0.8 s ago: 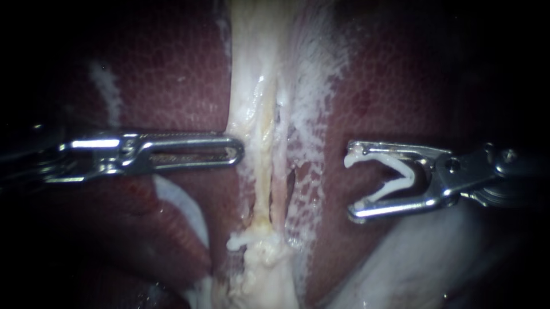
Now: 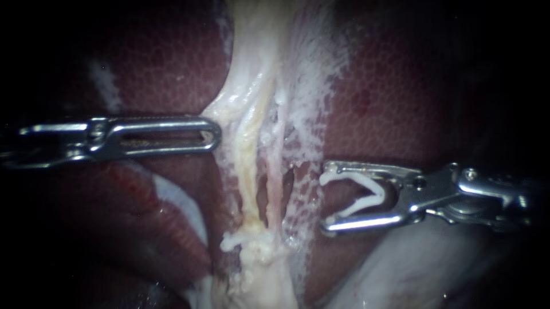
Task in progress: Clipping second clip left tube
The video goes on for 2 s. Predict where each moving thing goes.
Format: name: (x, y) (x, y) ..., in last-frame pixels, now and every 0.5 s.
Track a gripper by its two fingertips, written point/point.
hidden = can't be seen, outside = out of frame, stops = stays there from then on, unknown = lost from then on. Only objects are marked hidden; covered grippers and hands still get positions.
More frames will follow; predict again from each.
white surgical clip: (355, 195) (313, 206) (272, 218) (257, 223) (237, 240)
pale yellow duct with attached tissue: (247, 154) (241, 155) (236, 156) (234, 159) (234, 161)
left gripper: (217, 130)/(221, 136) (210, 131)/(214, 138) (205, 134)/(209, 142) stops
right gripper: (323, 166)/(323, 228) (284, 180)/(281, 238) (247, 197)/(239, 247) (236, 200)/(224, 251) (216, 219)/(208, 266)

